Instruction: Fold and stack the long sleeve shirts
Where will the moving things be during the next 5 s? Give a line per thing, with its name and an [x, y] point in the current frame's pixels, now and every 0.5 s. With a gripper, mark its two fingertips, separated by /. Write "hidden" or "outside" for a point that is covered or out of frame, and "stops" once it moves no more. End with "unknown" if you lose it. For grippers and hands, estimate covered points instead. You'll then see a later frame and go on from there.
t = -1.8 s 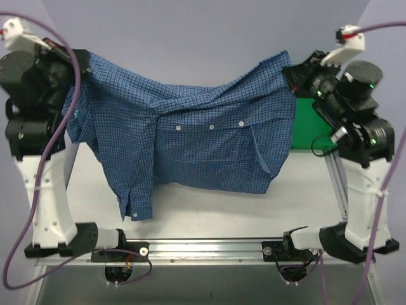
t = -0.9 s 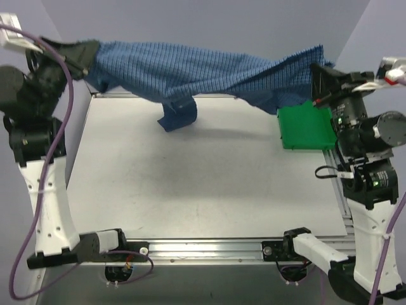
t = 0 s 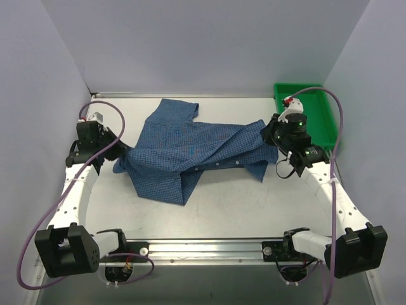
blue checked long sleeve shirt: [190, 151] [191, 154] [191, 154] [191, 154] [190, 154] [189, 153] [189, 170] [189, 181] stops
robot's left gripper: [128, 147]/[129, 147] [139, 167]/[145, 163] [117, 160]/[137, 151] [108, 166]/[127, 155] [106, 166]/[126, 155] [106, 167]/[124, 155] [106, 167]/[125, 155] [123, 167]/[143, 158] [144, 166]/[163, 160] [200, 155]/[218, 162] [208, 176]/[224, 186]
robot's right gripper: [263, 131]/[264, 131] [260, 156]/[261, 157] [208, 176]/[222, 168] [172, 213]/[178, 202] [173, 204]/[173, 203] [168, 182]/[168, 182] [161, 199]/[162, 196] [206, 178]/[217, 172] [250, 160]/[260, 161] [259, 132]/[268, 134] [257, 134]/[263, 136]

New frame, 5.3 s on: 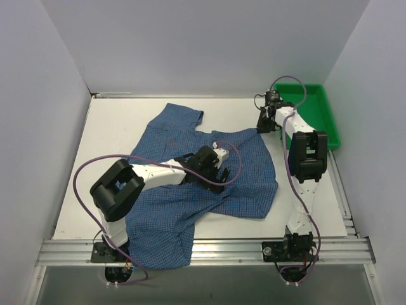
blue checked long sleeve shirt: [190, 184] [190, 185] [190, 185] [190, 181] [187, 174] [185, 169] [186, 164] [187, 155] stops
robot's left gripper: [207, 181]/[223, 191] [194, 174]/[212, 177] [169, 150]/[187, 146] [153, 143]/[169, 134] [147, 135]/[161, 124] [144, 160]/[162, 152] [143, 162]/[160, 152] [138, 157]/[156, 147] [129, 193]/[148, 183] stops
robot's right gripper: [259, 131]/[259, 131] [261, 130]/[272, 133] [243, 166]/[253, 169] [247, 156]/[256, 160] [249, 135]/[258, 138] [246, 172]/[257, 174] [248, 164]/[258, 168] [248, 154]/[258, 157] [243, 163]/[255, 164] [235, 164]/[247, 165] [235, 170]/[246, 170]

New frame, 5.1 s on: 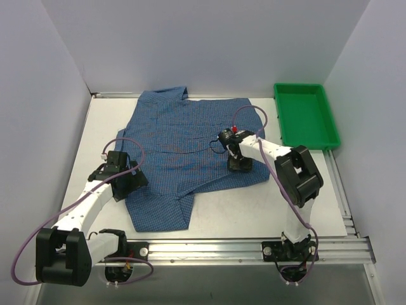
blue checked long sleeve shirt: [187, 155] [187, 155] [189, 157] [191, 157] [192, 158] [193, 158] [193, 158] [193, 157] [194, 155] [195, 150] [195, 145]
robot's left gripper: [128, 195]/[146, 184] [129, 195]/[147, 184] [128, 196]/[146, 184] [127, 203]/[145, 190] [127, 204]/[145, 191] [129, 205]/[146, 192] [133, 204]/[146, 195] [141, 201]/[141, 201] [137, 191]/[137, 191] [134, 171]/[134, 170] [138, 163]/[138, 163]
robot's right gripper: [237, 171]/[245, 171] [242, 176]/[243, 176] [245, 196]/[245, 196] [253, 198]/[258, 200] [259, 193]/[266, 197] [267, 189]/[273, 194] [268, 199]/[270, 200] [270, 198]/[270, 198] [277, 184]/[277, 184] [274, 157]/[274, 157] [268, 150]/[268, 150]

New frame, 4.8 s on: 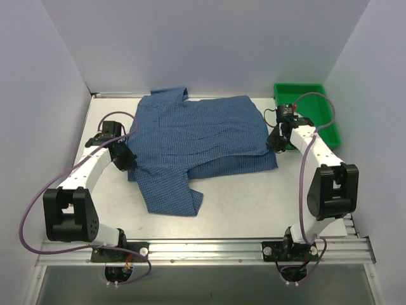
blue checked long sleeve shirt: [195, 146] [195, 144] [195, 144] [195, 144] [195, 144] [195, 144] [196, 140] [198, 137] [198, 137] [197, 140] [197, 144]
robot's left gripper: [136, 167]/[136, 166] [139, 160]/[140, 159] [125, 154]/[143, 143] [108, 168]/[129, 158] [103, 169]/[123, 159] [103, 170]/[123, 159] [104, 170]/[124, 159] [109, 172]/[129, 161] [126, 181]/[142, 171] [131, 180]/[138, 177] [118, 192]/[128, 186]
robot's right gripper: [269, 149]/[270, 149] [267, 151]/[268, 151] [244, 141]/[259, 143] [189, 201]/[196, 188] [183, 210]/[186, 200] [185, 200]/[185, 200] [182, 134]/[182, 134] [203, 127]/[217, 122] [258, 160]/[267, 164] [268, 168]/[270, 170] [269, 189]/[271, 190]

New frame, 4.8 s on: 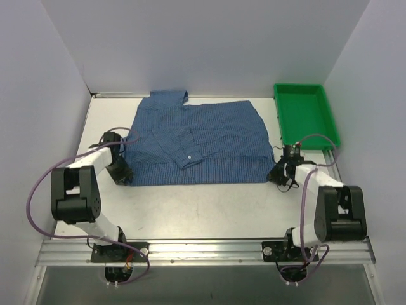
robot's left gripper: [125, 185]/[131, 181] [109, 188]/[127, 175] [115, 175]/[135, 165] [117, 175]/[136, 166] [117, 176]/[137, 166] [117, 176]/[137, 166] [117, 176]/[137, 167] [119, 179]/[137, 170] [120, 181]/[138, 173] stops
robot's right gripper: [269, 179]/[270, 180] [255, 172]/[267, 177] [212, 162]/[223, 168] [203, 160]/[212, 168] [193, 160]/[201, 167] [196, 161]/[196, 161] [195, 153]/[195, 153] [217, 148]/[217, 148] [222, 151]/[222, 151] [232, 161]/[232, 161] [240, 164]/[240, 164]

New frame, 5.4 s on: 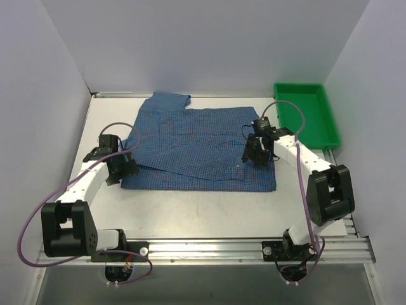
robot's left gripper: [119, 182]/[137, 173] [120, 182]/[138, 174] [120, 182]/[138, 174] [120, 182]/[138, 174] [120, 182]/[138, 174] [142, 153]/[159, 146] [154, 165]/[162, 159] [152, 165]/[157, 158] [144, 162]/[152, 153] [141, 166]/[148, 157] [135, 168]/[141, 159]
robot's right gripper: [245, 162]/[252, 165] [242, 171]/[249, 172] [238, 174]/[241, 175] [239, 176]/[239, 176] [240, 177]/[241, 178] [222, 153]/[233, 157] [182, 143]/[191, 146] [182, 143]/[189, 146] [190, 138]/[197, 142] [190, 157]/[197, 161] [224, 161]/[231, 165]

